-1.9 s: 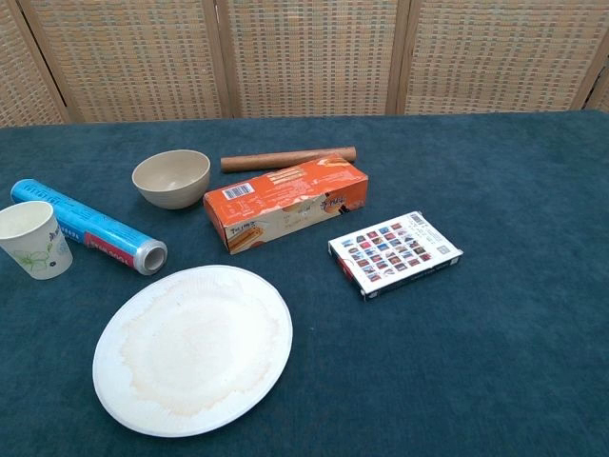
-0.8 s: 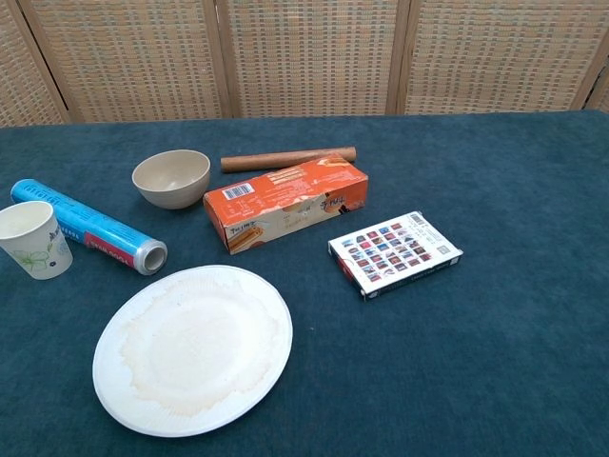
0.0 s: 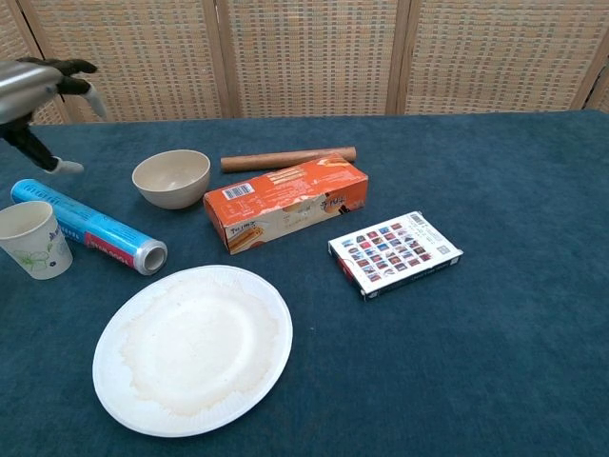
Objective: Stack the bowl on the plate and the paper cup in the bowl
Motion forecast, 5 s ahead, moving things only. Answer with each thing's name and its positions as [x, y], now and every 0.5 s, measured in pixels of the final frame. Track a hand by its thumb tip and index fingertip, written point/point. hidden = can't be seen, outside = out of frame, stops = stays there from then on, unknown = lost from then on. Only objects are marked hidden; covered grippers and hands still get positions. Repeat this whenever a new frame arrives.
beige bowl: [171, 179] [171, 179] [171, 179] [173, 179] [181, 174] [180, 157] [159, 157] [149, 219] [177, 281] [190, 308] [188, 312]
five-fingered robot hand: [82, 169]/[104, 116] [151, 195]/[168, 162] [158, 203]/[169, 178] [166, 207]/[169, 189] [162, 203]/[162, 190] [160, 187]/[157, 174] [131, 189]/[126, 174] [107, 252]/[101, 237] [129, 311]/[124, 299] [141, 335]/[141, 322] [137, 340]/[158, 318]

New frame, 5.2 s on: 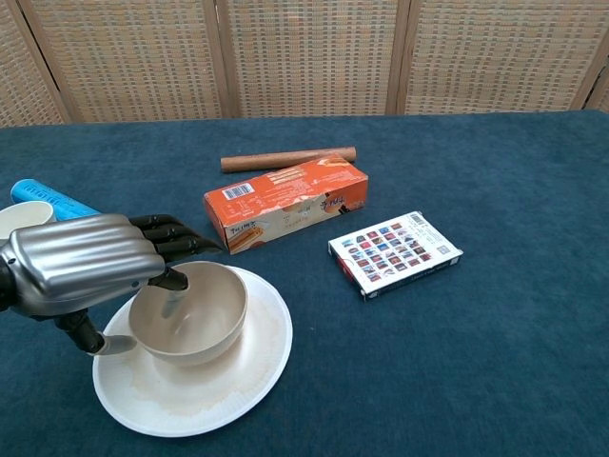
floral paper cup: [33, 240] [33, 240] [33, 240] [33, 240] [33, 240] [34, 237] [35, 231] [44, 213] [73, 204] [111, 212] [153, 250]
five-fingered robot hand: [135, 342]/[166, 316] [118, 298]/[179, 239] [0, 186]/[29, 121] outside [0, 259]/[1, 217] [2, 257]/[4, 230] [8, 245]/[8, 232] [20, 230]/[18, 219] [44, 223]/[41, 210] [76, 232]/[74, 216] [121, 269]/[121, 257]

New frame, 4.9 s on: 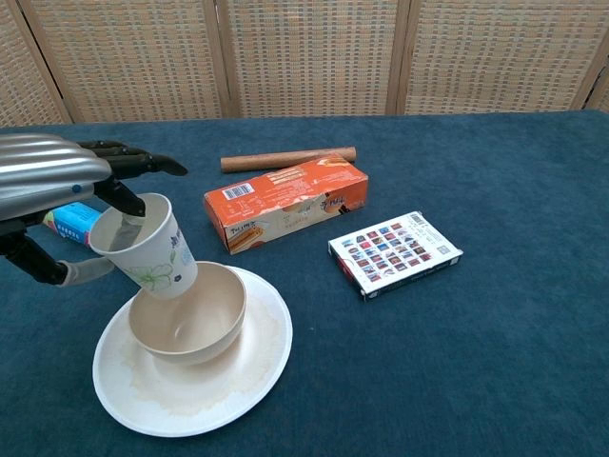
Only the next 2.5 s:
floral paper cup: [146, 245] [183, 273] [181, 287] [194, 300] [185, 304] [185, 304]
five-fingered robot hand: [113, 264]/[113, 250] [151, 291]/[153, 282] [155, 302]/[156, 293] [161, 308]/[174, 294] [131, 275]/[172, 228] [67, 175]/[120, 91]

